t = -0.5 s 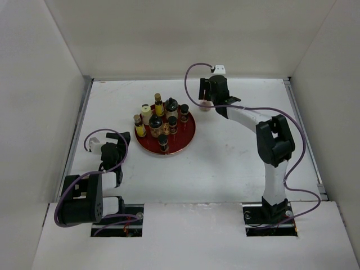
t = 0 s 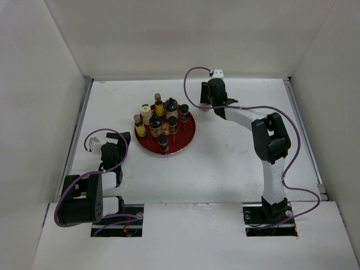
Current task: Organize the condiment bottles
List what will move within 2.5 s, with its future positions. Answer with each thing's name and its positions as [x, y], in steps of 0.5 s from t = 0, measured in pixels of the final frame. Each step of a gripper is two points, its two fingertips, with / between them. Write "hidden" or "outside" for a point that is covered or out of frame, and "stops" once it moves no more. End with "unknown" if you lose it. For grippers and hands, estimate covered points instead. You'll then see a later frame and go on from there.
pink-capped spice jar: [206, 102] [195, 107] [186, 121] [183, 130] stops
robot's right gripper: [203, 96]/[212, 95] [196, 100]/[206, 100] [184, 118]/[193, 117] [178, 125]/[192, 122] [193, 120]/[212, 119] [211, 123]/[229, 125]

